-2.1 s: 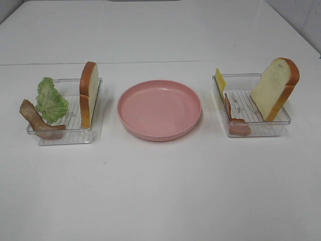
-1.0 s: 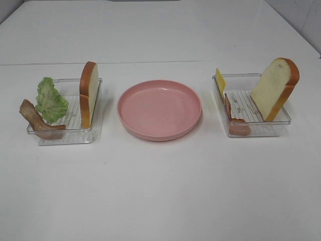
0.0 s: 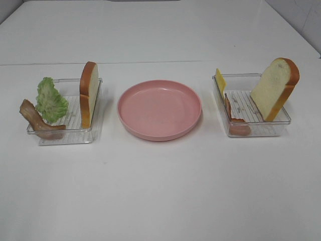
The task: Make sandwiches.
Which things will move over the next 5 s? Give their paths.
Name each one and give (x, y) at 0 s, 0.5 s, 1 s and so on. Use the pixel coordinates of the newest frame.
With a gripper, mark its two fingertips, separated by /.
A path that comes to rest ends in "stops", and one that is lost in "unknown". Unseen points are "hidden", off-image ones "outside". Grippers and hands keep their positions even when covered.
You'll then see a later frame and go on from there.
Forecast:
bread slice: (89, 94) (89, 94) (89, 94) (89, 94) (89, 94) (89, 94) (88, 95) (86, 92) (93, 73) (128, 66) (160, 86)
left gripper: outside outside (0, 70)/(16, 70) (19, 65)/(48, 64) (43, 65)/(81, 65) (59, 74)/(95, 76) (72, 80)/(95, 83) (77, 79)/(89, 81) (82, 58)/(95, 61) (114, 53)/(126, 54) (143, 75)/(156, 74)

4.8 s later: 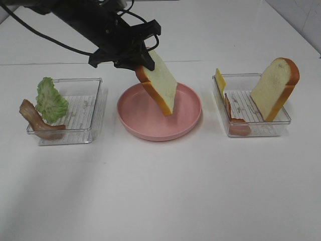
bread slice: (156, 82) (166, 92) (169, 101) (162, 107) (159, 110) stops
left gripper: (140, 70)/(152, 69) (148, 83)/(161, 81) (148, 95)/(168, 89) (136, 93)/(165, 85) (115, 67)/(147, 63) (60, 55)/(95, 55) (20, 55)/(58, 62) (26, 76)/(61, 82) (31, 85)/(62, 89) (35, 90)/(61, 92) (43, 92)/(53, 92)

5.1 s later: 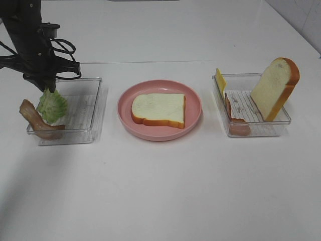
green lettuce leaf: (52, 102) (52, 103) (73, 78) (112, 53) (158, 45) (178, 82) (175, 97) (169, 105) stops
left gripper: (44, 92)/(52, 92) (43, 92)/(49, 94) (65, 67)/(70, 68) (105, 43)/(109, 42) (154, 37)/(158, 35) (175, 74)/(179, 71) (166, 90)/(170, 88) (145, 95)/(163, 90) (124, 69)/(145, 65) (57, 67)/(82, 65) (14, 80)/(41, 83)

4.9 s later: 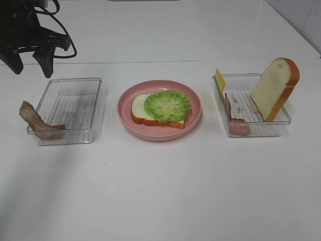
bacon strip: (39, 123) (39, 123) (39, 123) (39, 123) (39, 123) (39, 123) (43, 108) (74, 79) (138, 64) (170, 83) (162, 94)
left gripper: (18, 74)/(48, 77) (1, 96)/(21, 99) (4, 104)/(24, 105) (7, 111)/(30, 110) (12, 116)/(34, 114) (21, 114)/(29, 113) (32, 97)/(37, 97) (70, 65)/(74, 63) (133, 50)/(136, 47) (165, 74)/(169, 71) (154, 87)/(158, 84)

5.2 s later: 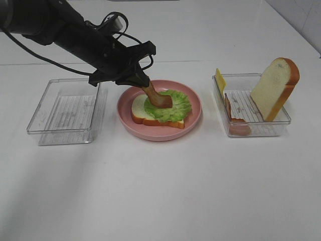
bacon strip: (156, 96) (146, 105) stops
left gripper: (145, 87)/(149, 85) (133, 84)/(149, 80) (86, 60)/(123, 58) (7, 27)/(56, 34) outside outside outside outside outside outside outside
right gripper: outside outside outside outside outside outside outside outside (312, 69)/(320, 73) (281, 67)/(308, 71) (240, 77)/(274, 77)

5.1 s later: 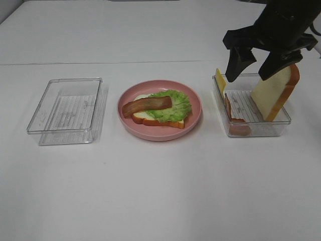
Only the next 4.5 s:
bacon strip: (235, 118) (235, 118) (235, 118) (236, 116) (221, 98) (182, 58) (146, 53) (132, 73) (137, 86) (151, 93)
right gripper: (230, 81)/(263, 79) (218, 98)/(245, 97) (221, 106)/(237, 105) (225, 101)/(233, 101) (216, 80)/(220, 82) (189, 37)/(192, 41) (146, 25)/(148, 30) (132, 47)/(133, 52) (145, 67)/(147, 71) (167, 80)/(170, 84)

